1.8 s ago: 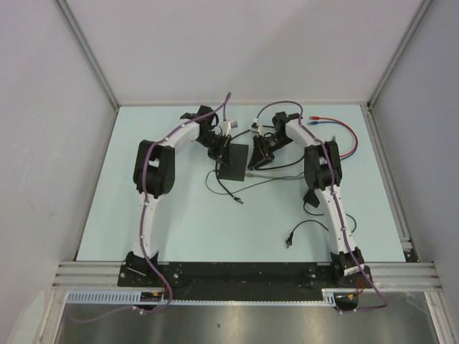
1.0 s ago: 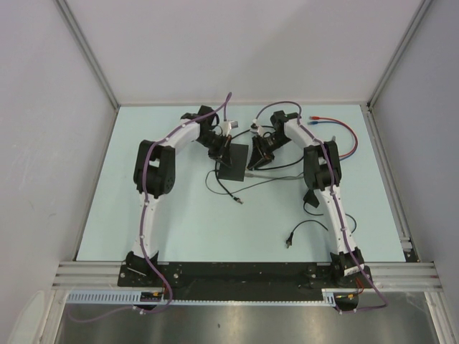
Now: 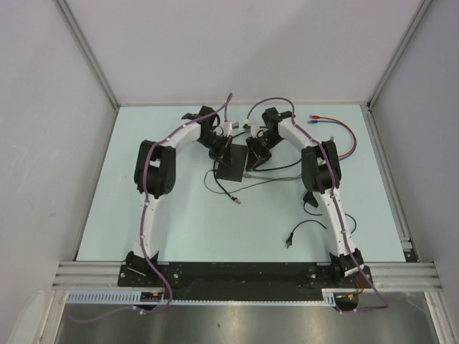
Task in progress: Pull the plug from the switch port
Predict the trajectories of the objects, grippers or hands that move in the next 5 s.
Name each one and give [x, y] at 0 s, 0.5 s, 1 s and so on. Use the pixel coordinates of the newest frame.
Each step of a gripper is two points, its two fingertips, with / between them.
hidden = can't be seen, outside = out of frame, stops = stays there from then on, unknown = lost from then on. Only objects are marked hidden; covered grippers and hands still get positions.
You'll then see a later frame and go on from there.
black ethernet cable: [257, 155] [257, 155] [258, 156] [260, 160] [267, 158] [276, 152] [274, 151] [274, 150] [271, 146] [268, 145] [266, 142]
red ethernet cable: [340, 136] [340, 136] [340, 136] [340, 136] [340, 135] [345, 127] stops
robot's left gripper: [232, 168]/[232, 168] [233, 168]/[233, 168] [233, 168]/[233, 168] [234, 168]/[234, 168] [234, 168]/[234, 168] [234, 166]/[234, 166] [212, 147]/[216, 148] [219, 159]/[224, 161] [215, 158]/[215, 158] [216, 139]/[216, 139] [212, 140]/[212, 140]
robot's right gripper: [248, 171]/[250, 171] [249, 172]/[251, 172] [250, 173]/[252, 172] [254, 175]/[256, 174] [262, 177]/[263, 177] [295, 144]/[297, 143] [293, 144]/[295, 143] [289, 146]/[291, 145] [291, 148]/[293, 147] [289, 147]/[291, 146] [286, 151]/[288, 150]

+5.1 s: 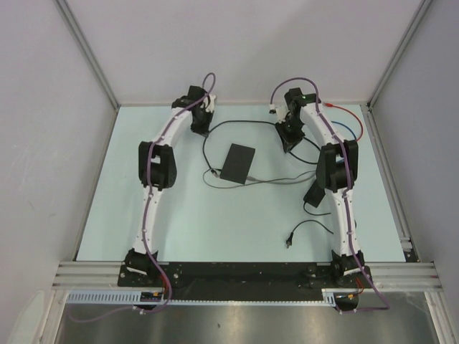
black network switch: [237, 163] [237, 163] [237, 163] [237, 163] [237, 163] [235, 163] [229, 162] stops
black ethernet cable: [265, 140] [280, 125] [302, 119] [332, 135] [341, 140] stops
robot's left gripper: [207, 136]/[207, 136] [206, 112]/[206, 112] [250, 95]/[250, 95] [269, 113]/[274, 115] [218, 121]/[231, 122] [211, 161]/[220, 164] [207, 177]/[207, 177] [220, 158]/[220, 158] [225, 168]/[225, 168] [228, 170]/[228, 170] [228, 170]/[228, 170]
robot's right gripper: [287, 152]/[289, 151] [298, 148]/[300, 147] [319, 133]/[322, 132] [353, 141]/[355, 141] [297, 133]/[306, 130] [273, 161]/[276, 161] [245, 165]/[245, 165] [252, 161]/[257, 161] [246, 169]/[251, 170] [242, 173]/[245, 174] [242, 174]/[244, 175]

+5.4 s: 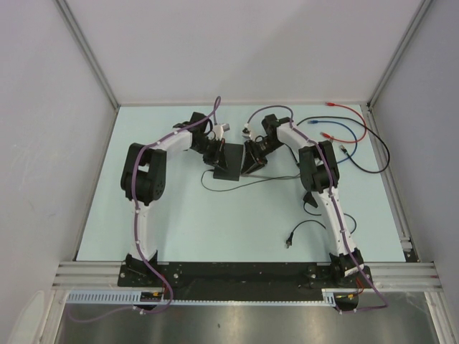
robot's right gripper: [242, 174]/[244, 175] [242, 175]/[243, 175] [243, 175]/[244, 175] [243, 175]/[244, 175] [243, 175]/[244, 175] [243, 176]/[244, 176] [248, 179]/[248, 179] [255, 174]/[255, 174] [286, 151]/[291, 148] [284, 184]/[286, 178] [281, 190]/[283, 184]

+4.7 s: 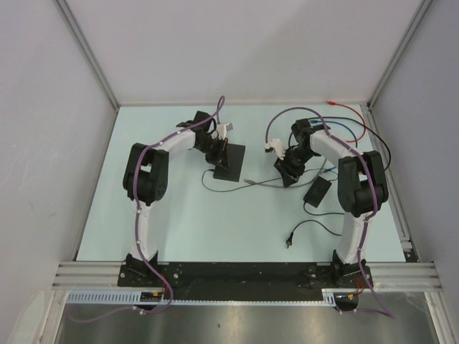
grey ethernet cable: [298, 175] [298, 174] [304, 166] [306, 163] stops
black power adapter with cord: [302, 196] [302, 196] [302, 195] [302, 196] [302, 196] [302, 196] [298, 207] [296, 210] stops
robot's left gripper: [230, 169]/[230, 169] [230, 169]/[230, 169] [230, 169]/[230, 169] [230, 169]/[230, 169] [230, 169]/[230, 169] [230, 169]/[230, 169] [228, 169]/[228, 169] [195, 155]/[208, 153] [199, 167]/[209, 165] [214, 173]/[222, 170] [204, 175]/[211, 172]
robot's right gripper: [284, 186]/[287, 180] [281, 188]/[282, 185] [286, 178]/[288, 175] [295, 162]/[300, 157] [313, 168]/[320, 160] [309, 172]/[309, 172] [280, 204]/[283, 197] [254, 167]/[262, 160] [235, 164]/[244, 160] [228, 163]/[237, 159] [229, 158]/[237, 154]

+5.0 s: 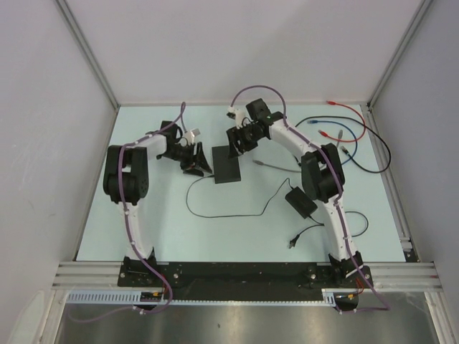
robot's left gripper: [205, 175]/[212, 172] [208, 176]/[211, 175] [212, 176]/[213, 175] [214, 176]/[214, 176] [211, 178]/[214, 176] [203, 175]/[208, 180] [206, 177]/[210, 183] [209, 180]/[210, 182] [210, 179]/[212, 184] [211, 180]/[212, 182] [216, 177]/[216, 178]
robot's right gripper: [229, 159]/[238, 154] [223, 166]/[224, 166] [224, 171]/[225, 171] stops

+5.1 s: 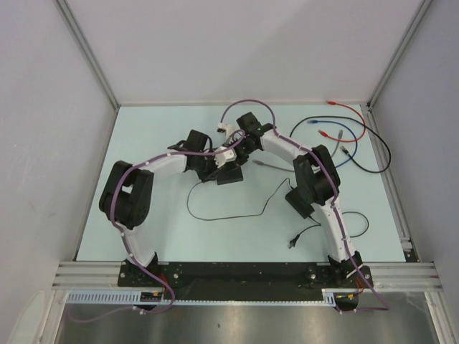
black power adapter with cord: [296, 211] [296, 211] [296, 211] [296, 211] [296, 211] [296, 211] [296, 211] [294, 210] [295, 209] [302, 206] [305, 204]
robot's left gripper: [215, 177]/[216, 179] [216, 178]/[216, 178] [215, 178]/[216, 179] [215, 179]/[215, 179] [215, 179]/[215, 179] [215, 179]/[215, 179] [213, 178]/[213, 178] [204, 175]/[204, 175] [199, 168]/[199, 168] [279, 152]/[279, 152] [321, 133]/[328, 156]
robot's right gripper: [226, 173]/[226, 172] [226, 173]/[227, 172] [226, 173]/[227, 172] [227, 173]/[227, 172] [227, 173]/[227, 172] [228, 172]/[228, 172] [229, 172]/[229, 172] [228, 172]/[228, 172] [229, 170]/[231, 168] [315, 121]/[330, 119] [350, 137]/[368, 141]

